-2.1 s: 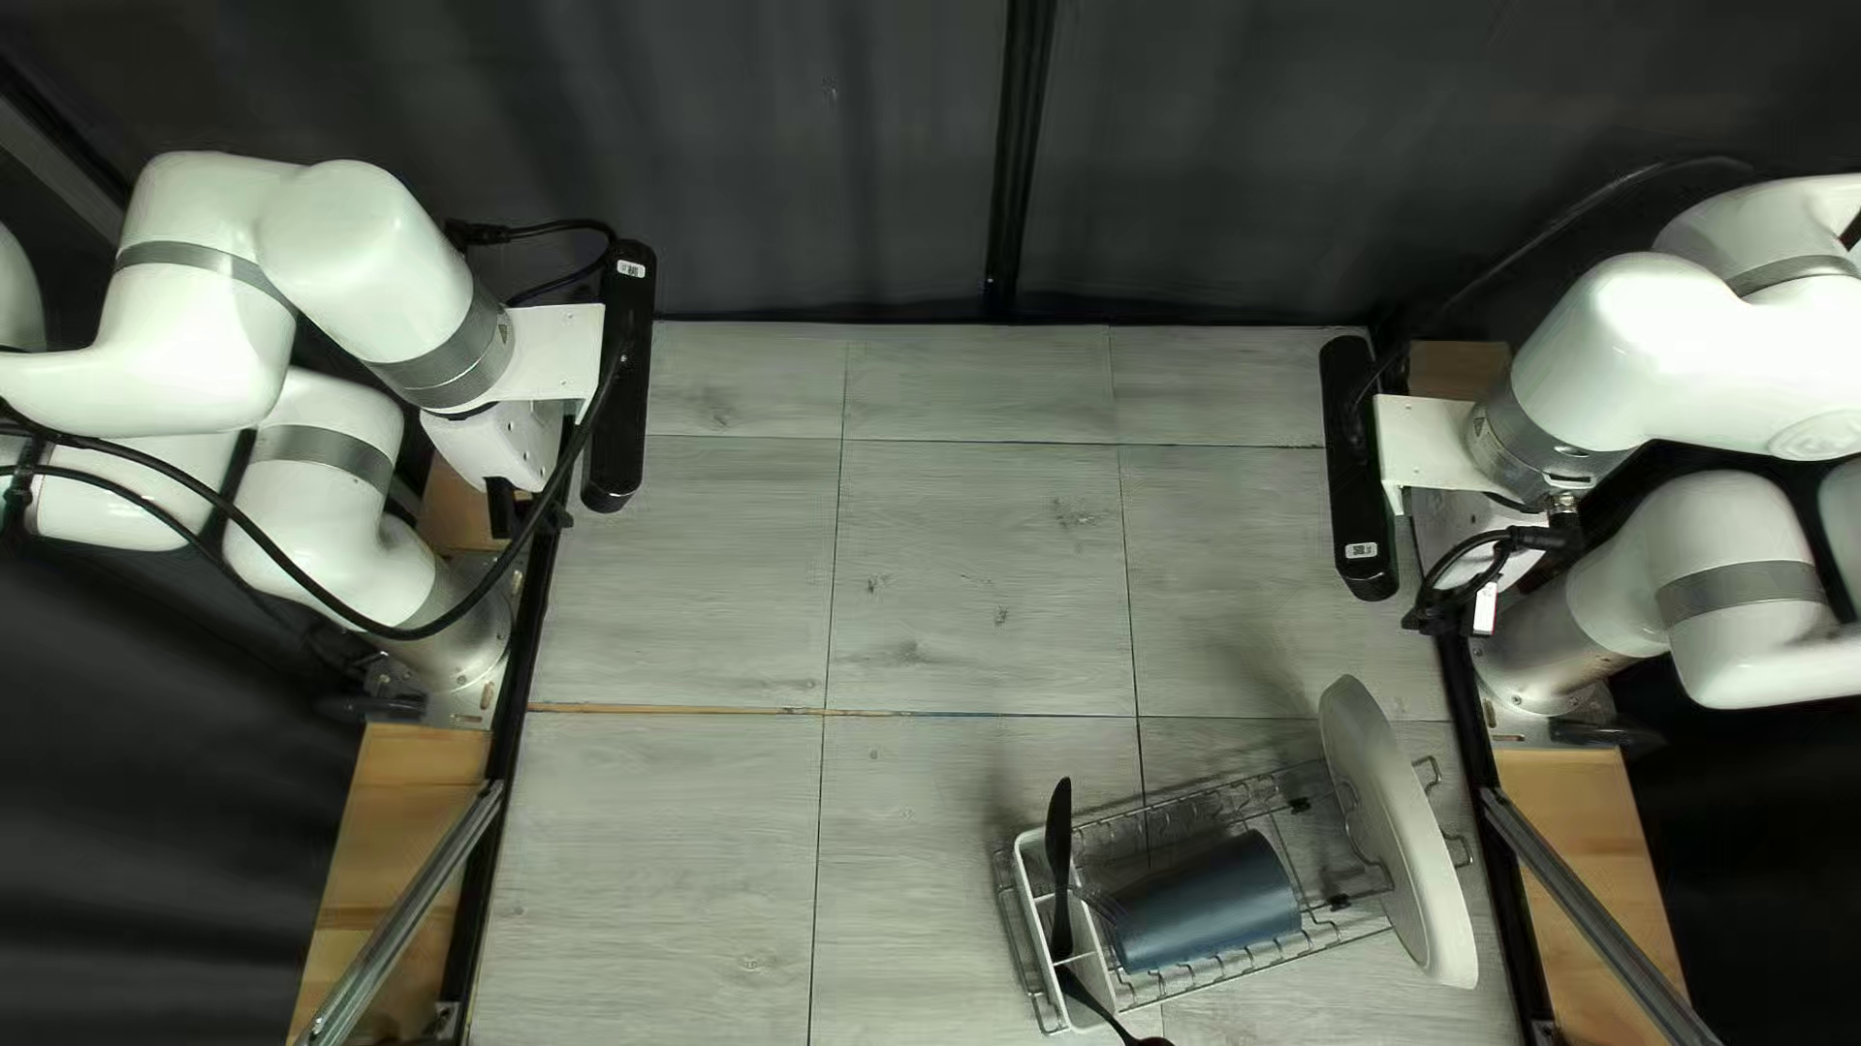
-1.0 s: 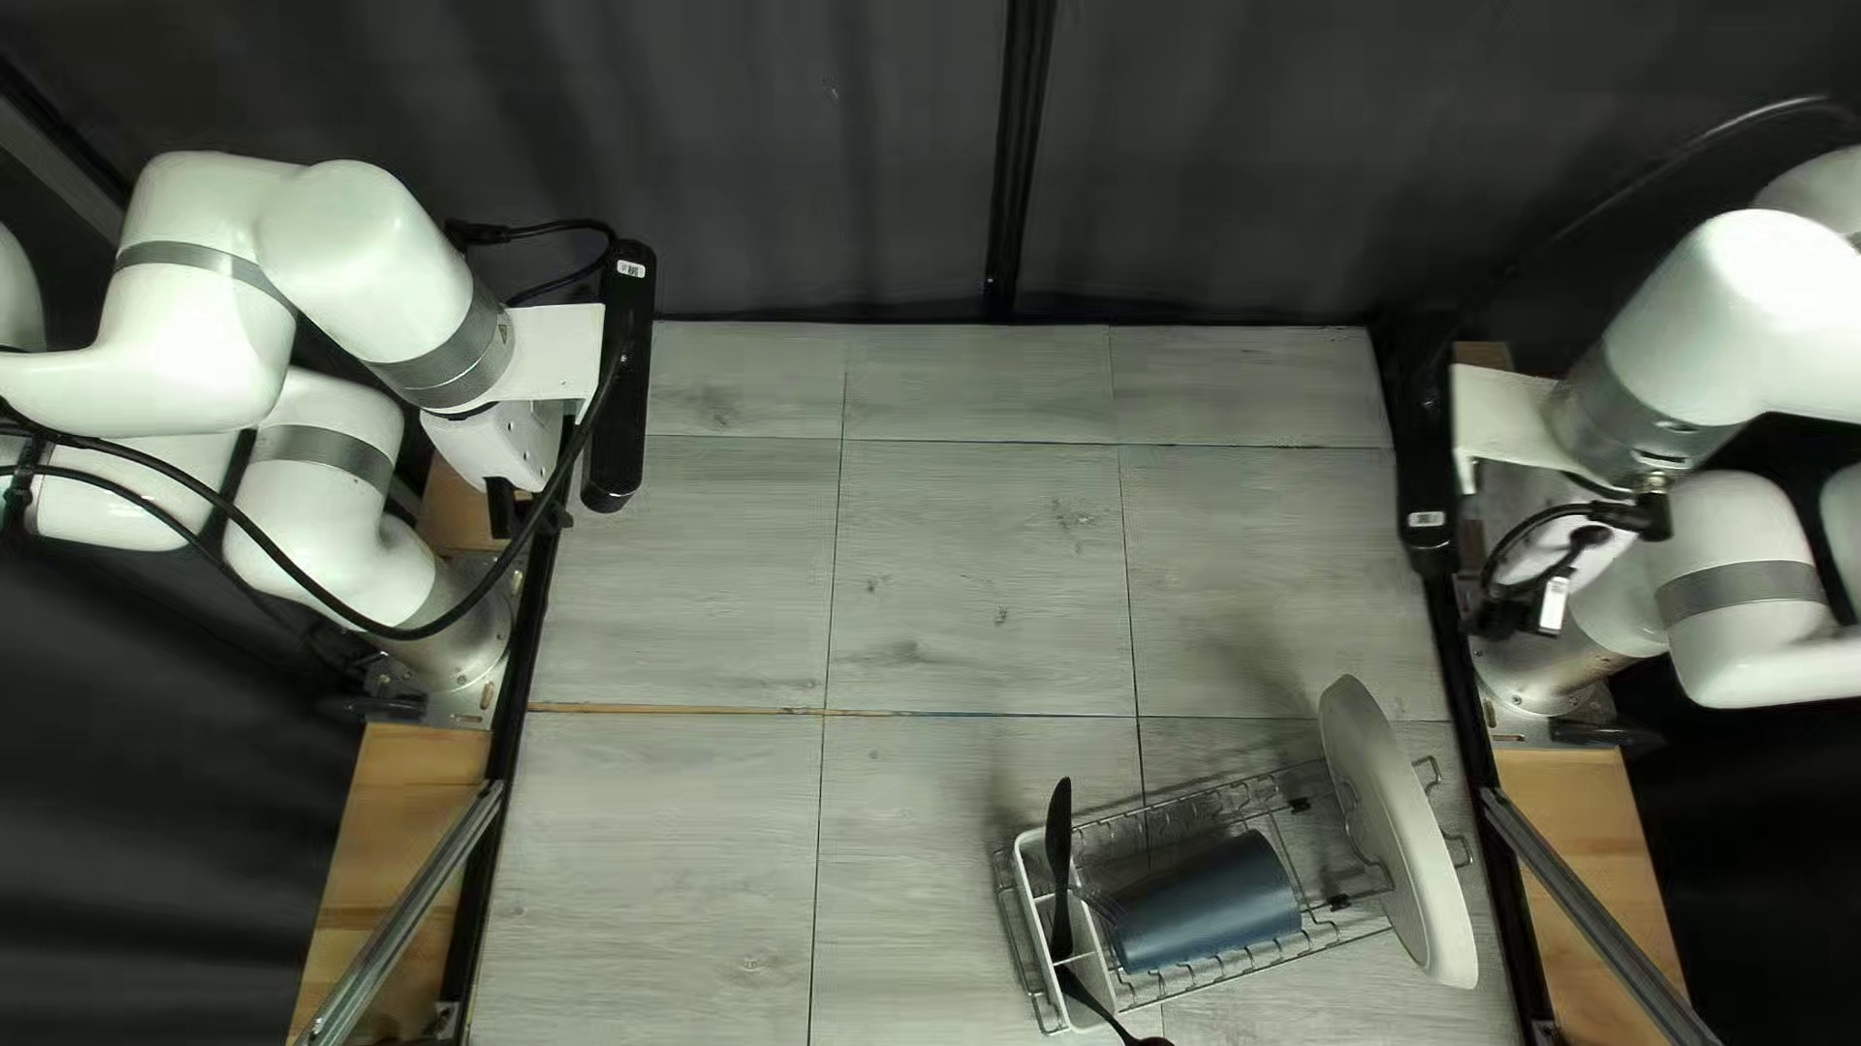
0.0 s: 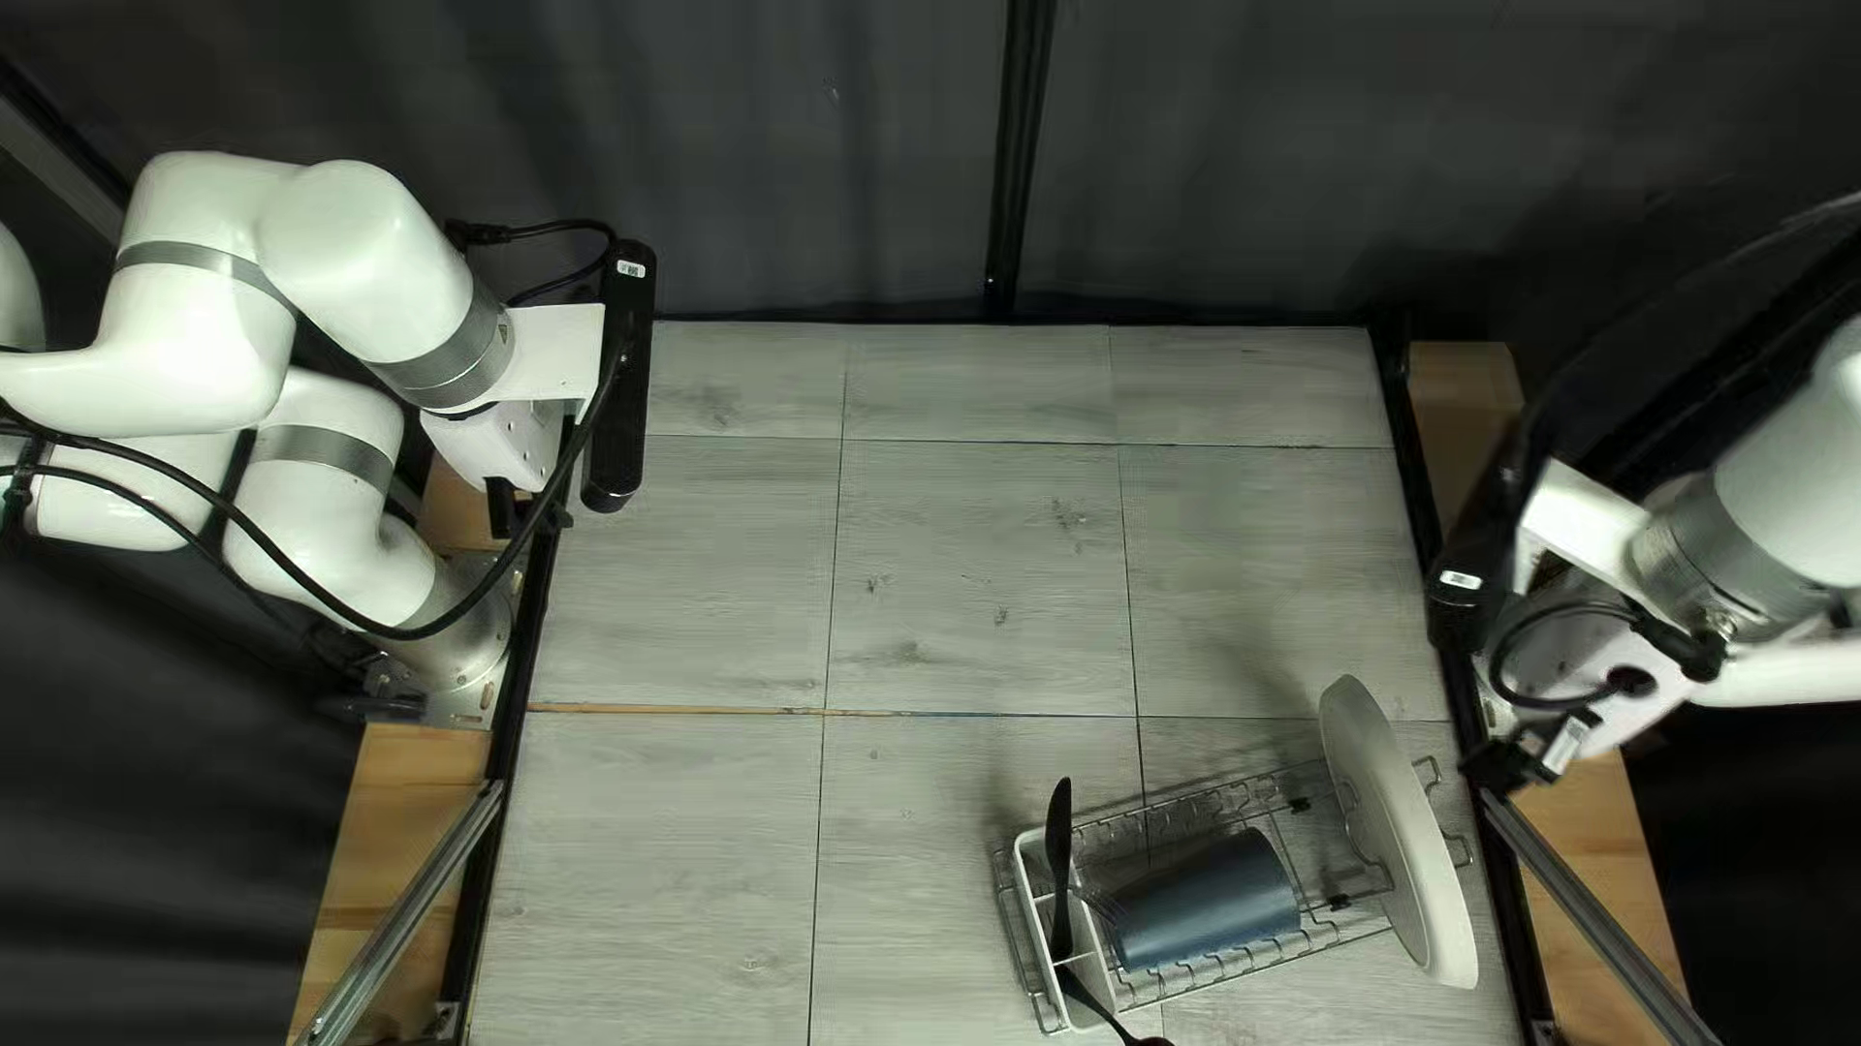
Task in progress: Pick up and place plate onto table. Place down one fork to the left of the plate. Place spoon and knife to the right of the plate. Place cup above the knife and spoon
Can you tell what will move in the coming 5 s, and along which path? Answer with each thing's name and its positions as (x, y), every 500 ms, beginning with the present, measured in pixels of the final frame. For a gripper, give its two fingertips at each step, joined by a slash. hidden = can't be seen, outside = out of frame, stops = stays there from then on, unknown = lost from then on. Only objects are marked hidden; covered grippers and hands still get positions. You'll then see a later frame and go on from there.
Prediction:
white plate: (1396, 831) (1396, 831) (1396, 831) (1396, 831) (1396, 831) (1396, 831) (1403, 826) (1406, 784) (1315, 640) (1194, 533) (1104, 507)
robot's right gripper: (1487, 770)/(1525, 673) (1464, 844)/(1525, 777) (1428, 866)/(1490, 810) (1417, 873)/(1474, 822) (1411, 867)/(1465, 820) (1427, 846)/(1427, 846) (1439, 854)/(1439, 854) (1447, 830)/(1447, 830) (1338, 684)/(1338, 684) (1220, 602)/(1220, 602) (1204, 603)/(1204, 603)

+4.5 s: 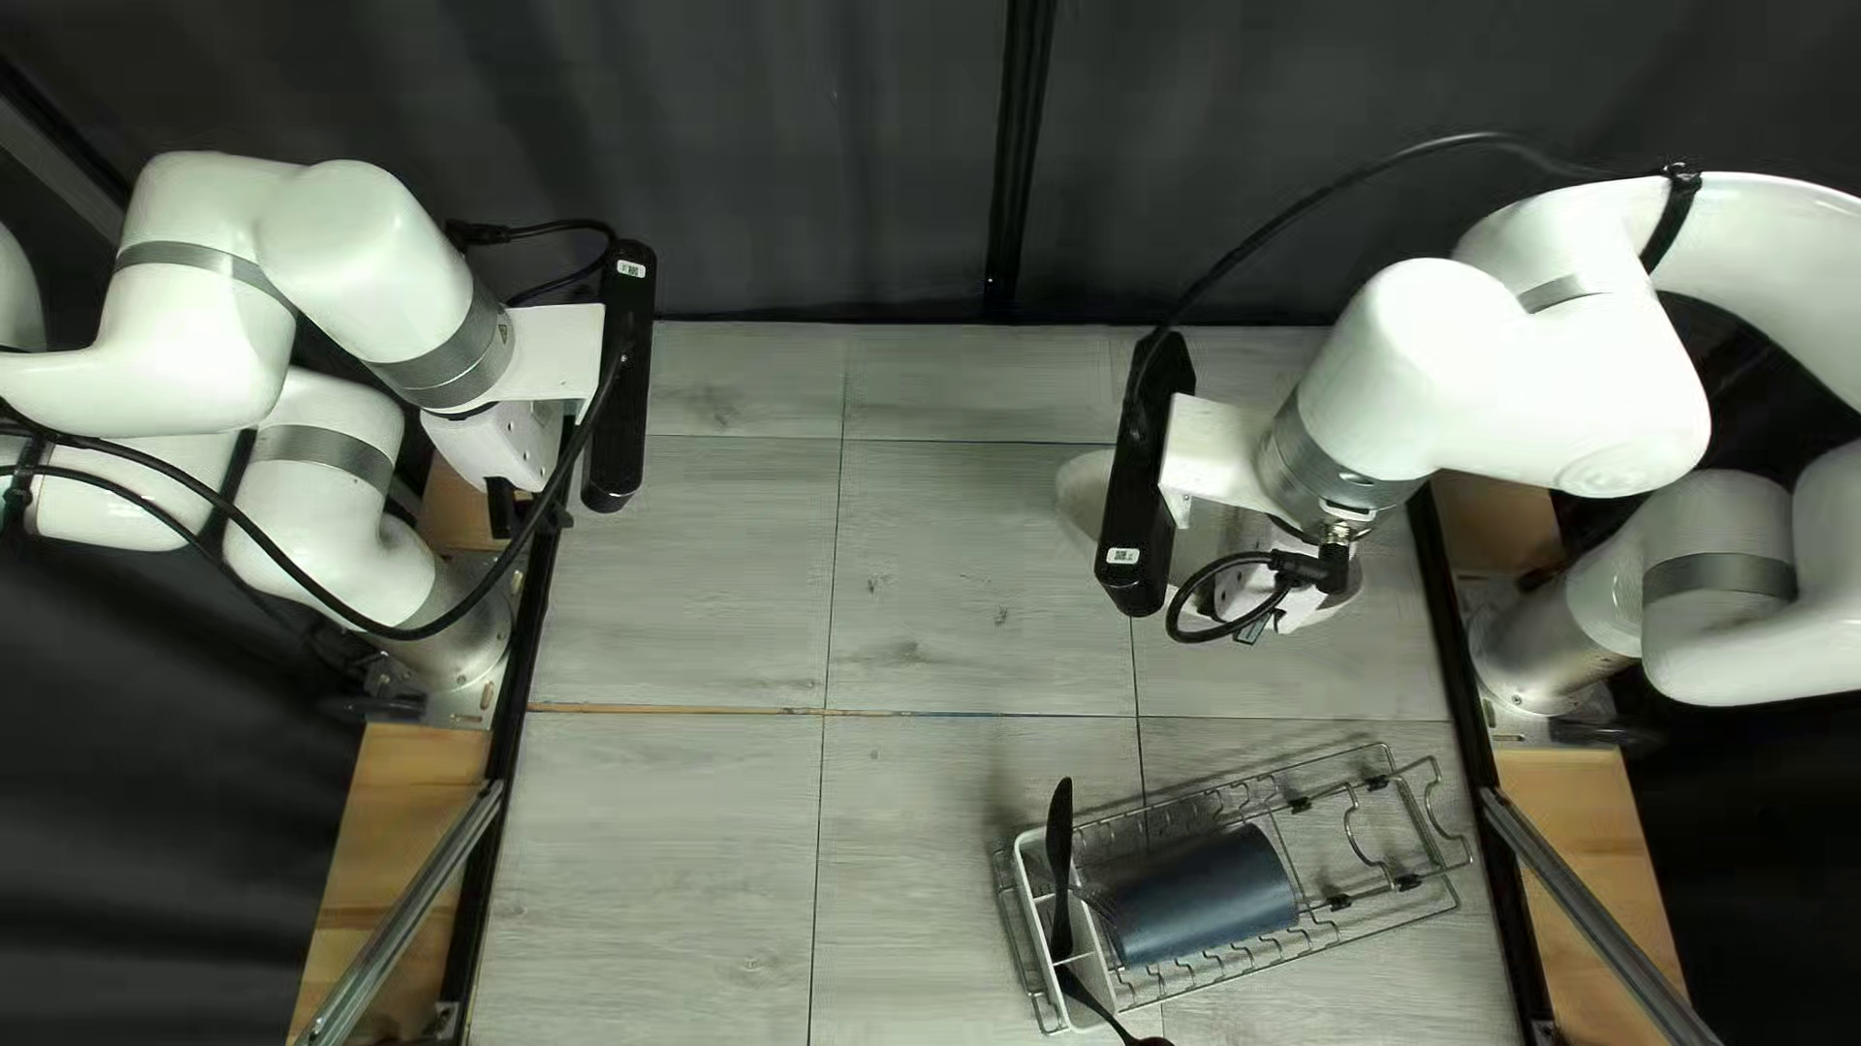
white plate: (1189, 529) (1101, 506) (1012, 483) (965, 475) (956, 495) (954, 526) (948, 538) stops
robot's right gripper: (1220, 602)/(1220, 602) (1199, 602)/(1199, 602) (1055, 535)/(1055, 535) (1043, 542)/(1043, 542) (1019, 557)/(1019, 557) (1017, 592)/(1017, 592) (1015, 616)/(1015, 616) (1040, 672)/(986, 596) (1044, 636)/(990, 554) (1060, 636)/(1003, 548) (1071, 695)/(1010, 597)

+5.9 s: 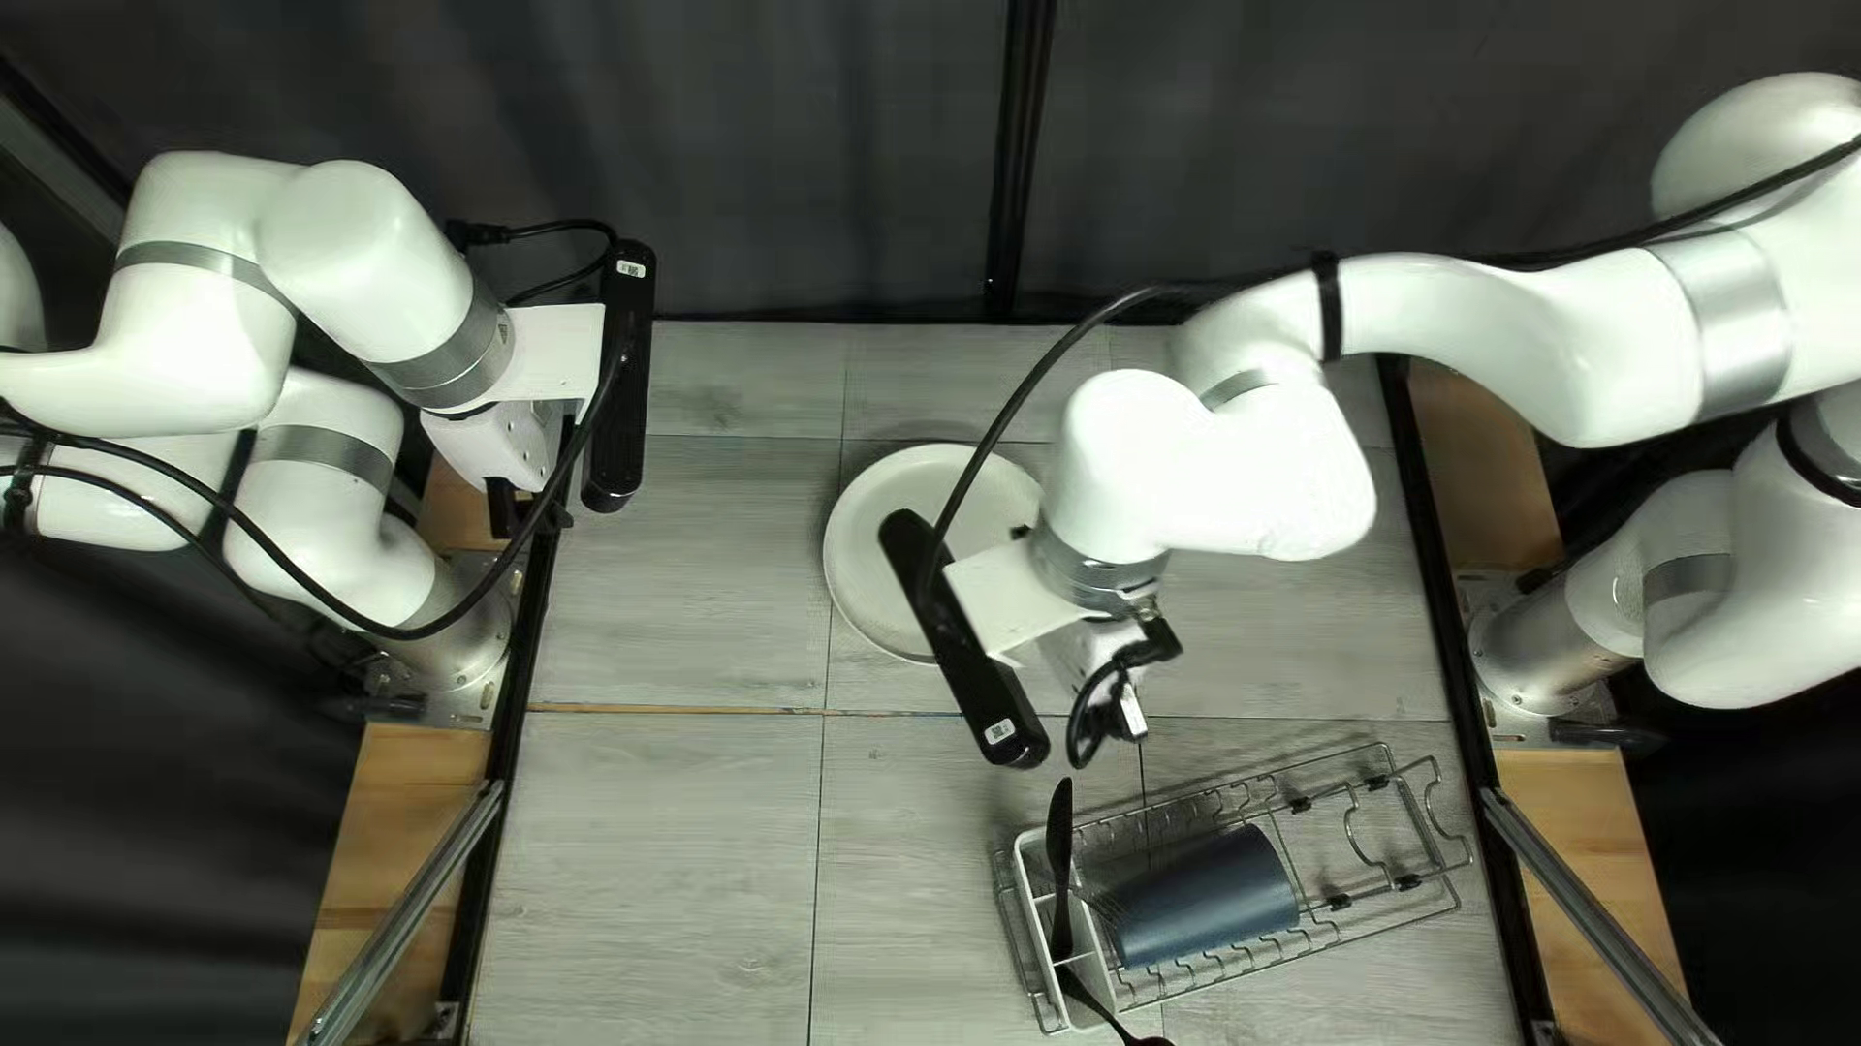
black knife: (1058, 863) (1058, 863) (1058, 863) (1058, 863) (1061, 863) (1071, 849) (1093, 825) (1136, 773) (1141, 693) (1135, 609) (1114, 547)
robot's right gripper: (1092, 727)/(1034, 625) (1121, 855)/(1069, 742) (1112, 856)/(1047, 749) (1106, 874)/(1056, 765) (1062, 841)/(1062, 841) (1072, 827)/(1072, 827) (1108, 803)/(1108, 803) (1150, 754)/(1150, 754) (1194, 608)/(1194, 608) (1165, 487)/(1165, 487) (1160, 485)/(1160, 485)

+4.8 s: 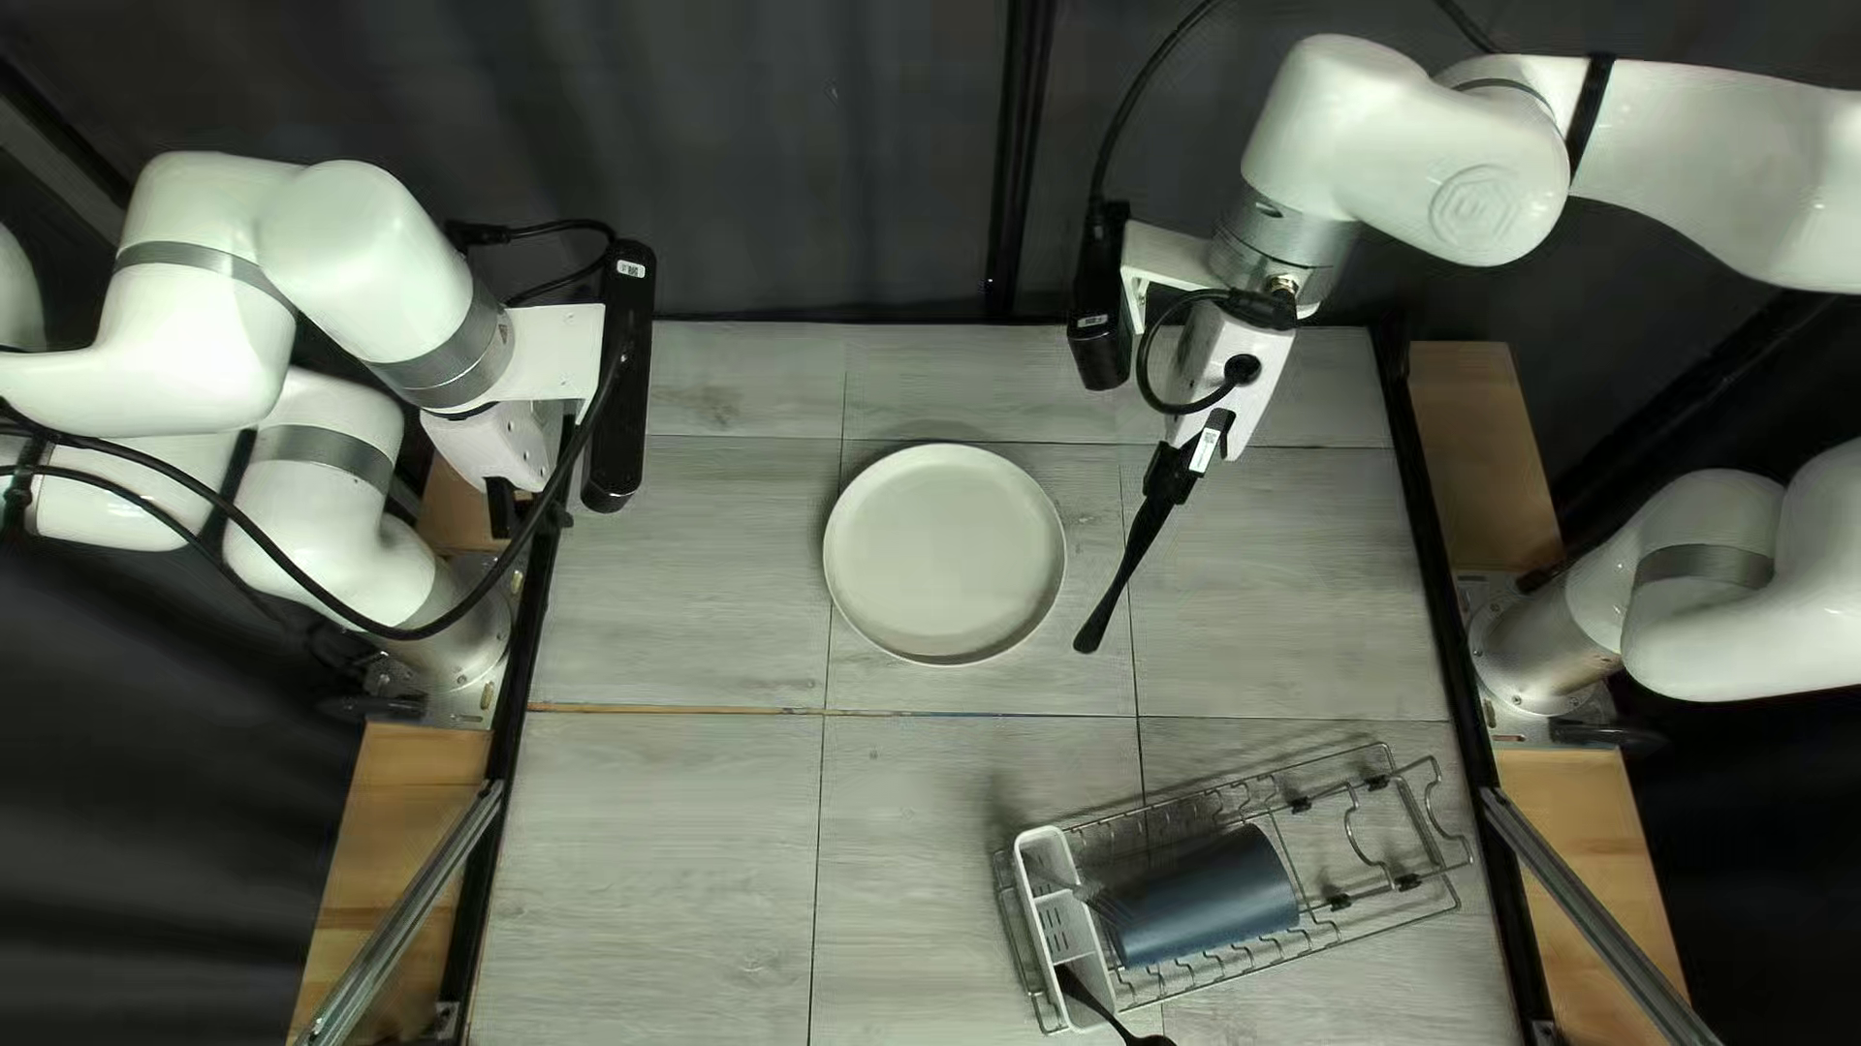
black knife: (1131, 558) (1090, 531) (1048, 504) (1015, 482) stops
robot's left gripper: (561, 412)/(548, 521) (561, 412)/(548, 521) (561, 412)/(548, 521) (561, 412)/(548, 521) (561, 412)/(548, 521) (638, 428)/(643, 537) (712, 441)/(743, 543) (787, 485)/(830, 576) (808, 491)/(850, 583) (855, 502)/(899, 593) (901, 511)/(941, 602)
robot's right gripper: (1165, 486)/(1165, 486) (1126, 463)/(1126, 463) (1098, 432)/(1098, 432) (1081, 425)/(1081, 425) stops

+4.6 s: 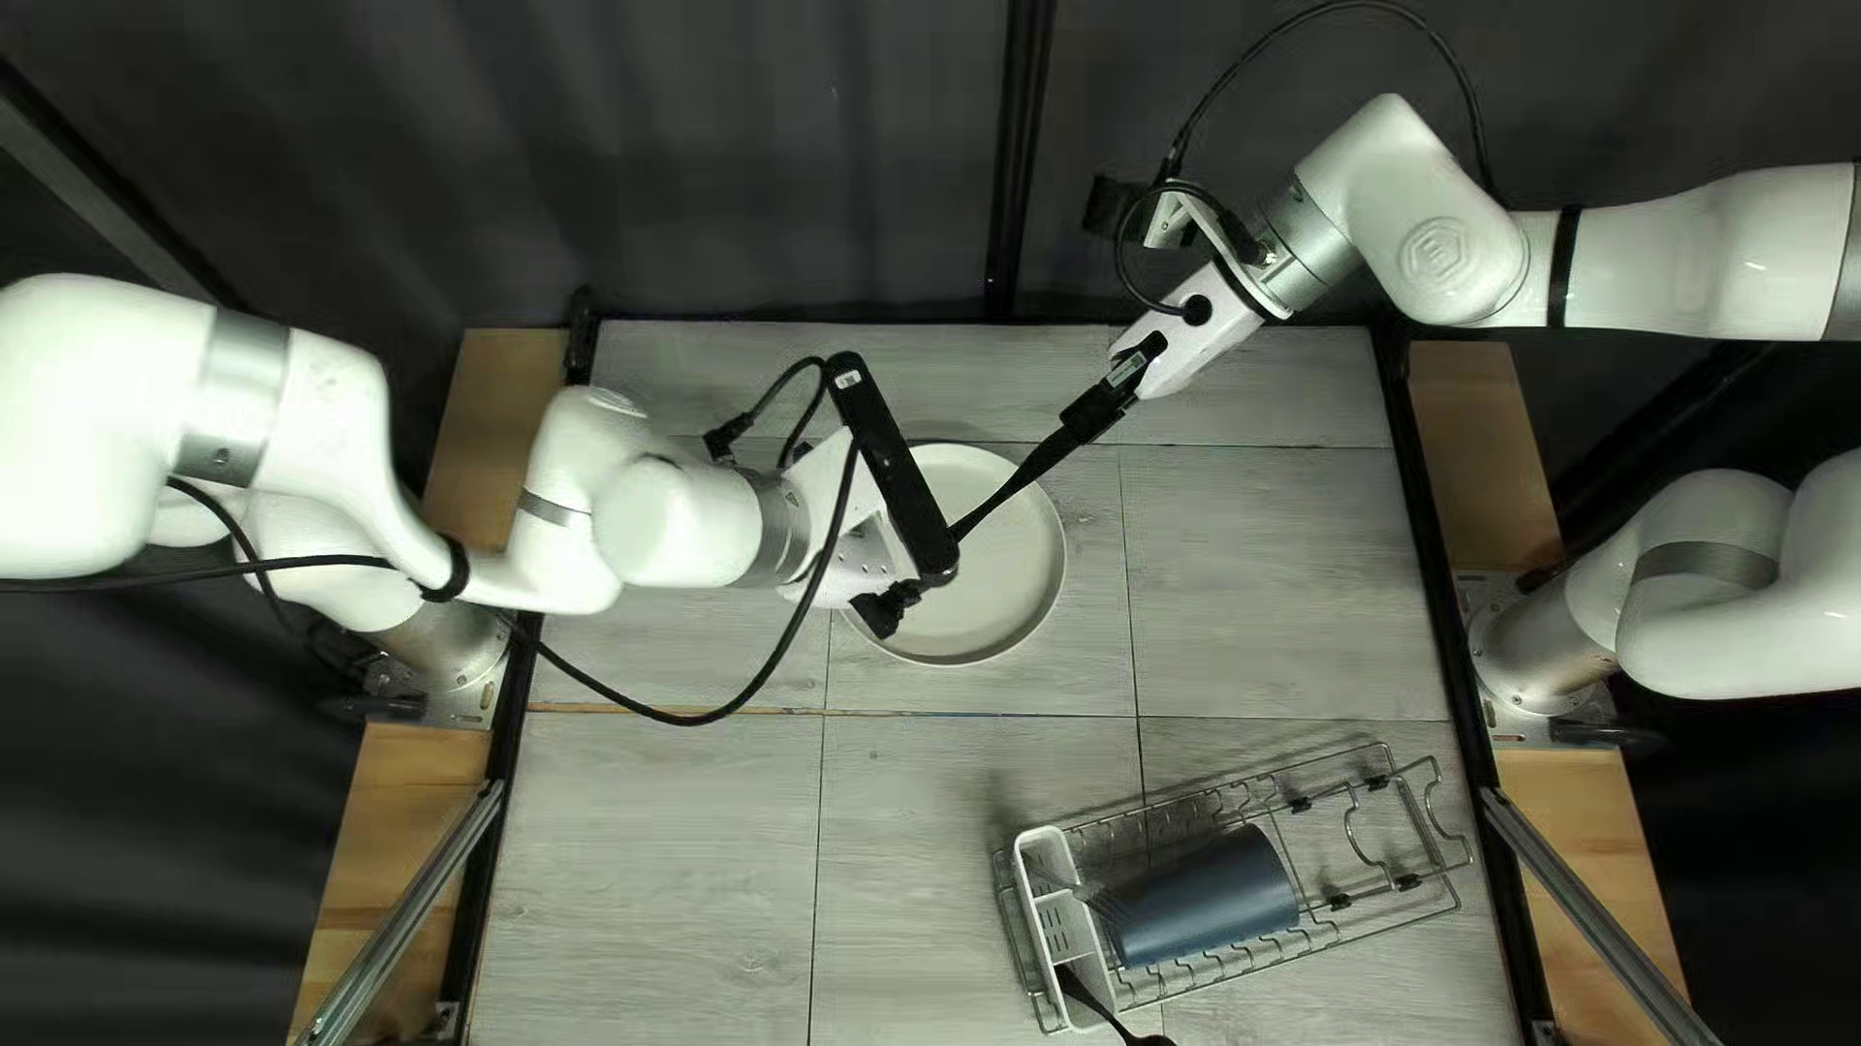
black knife: (1015, 482) (1015, 482) (1015, 482) (1015, 482) (957, 476) (884, 467) (811, 459) stops
robot's left gripper: (864, 503)/(907, 594) (906, 510)/(946, 601) (935, 498)/(977, 587) (960, 526)/(960, 526) (958, 526)/(958, 526) (887, 524)/(887, 524) (743, 519)/(743, 519) stops
robot's right gripper: (1081, 425)/(1081, 425) (1081, 425)/(1081, 425) (1081, 425)/(1081, 425) (1081, 425)/(1081, 425) (1069, 423)/(1113, 410) (1069, 423)/(1113, 410) (1069, 423)/(1113, 410) (1069, 423)/(1113, 410) (1206, 370)/(1252, 348) (1396, 384)/(1433, 323) (1422, 386)/(1456, 321)

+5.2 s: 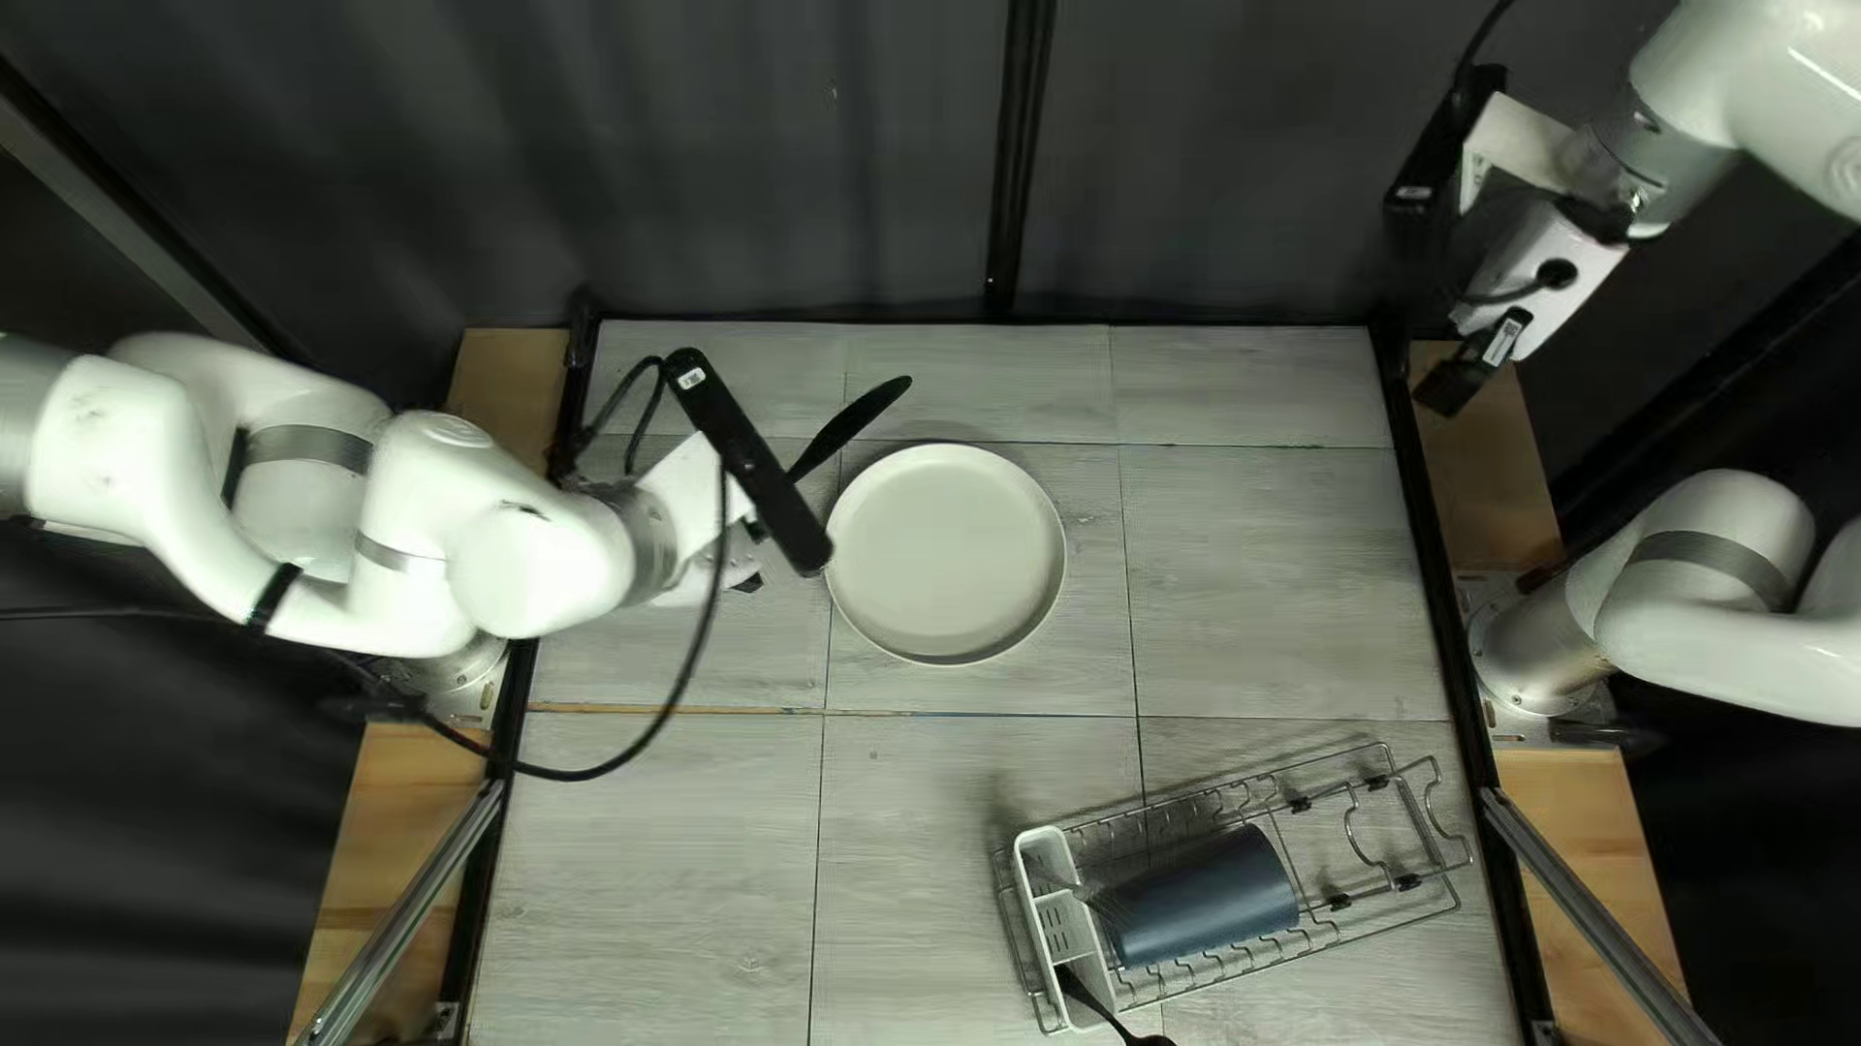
black knife: (817, 456) (835, 463) (857, 484) (877, 499) (896, 507) (960, 511) (1041, 511) (1090, 530) stops
robot's left gripper: (745, 523)/(745, 523) (770, 543)/(770, 543) (818, 562)/(818, 562) (849, 573)/(849, 573) (887, 585)/(887, 585) (955, 567)/(955, 567) (1047, 573)/(1047, 573) (1087, 605)/(1087, 605) (1102, 601)/(1102, 601) (1074, 592)/(1125, 592) (1047, 563)/(1140, 564)

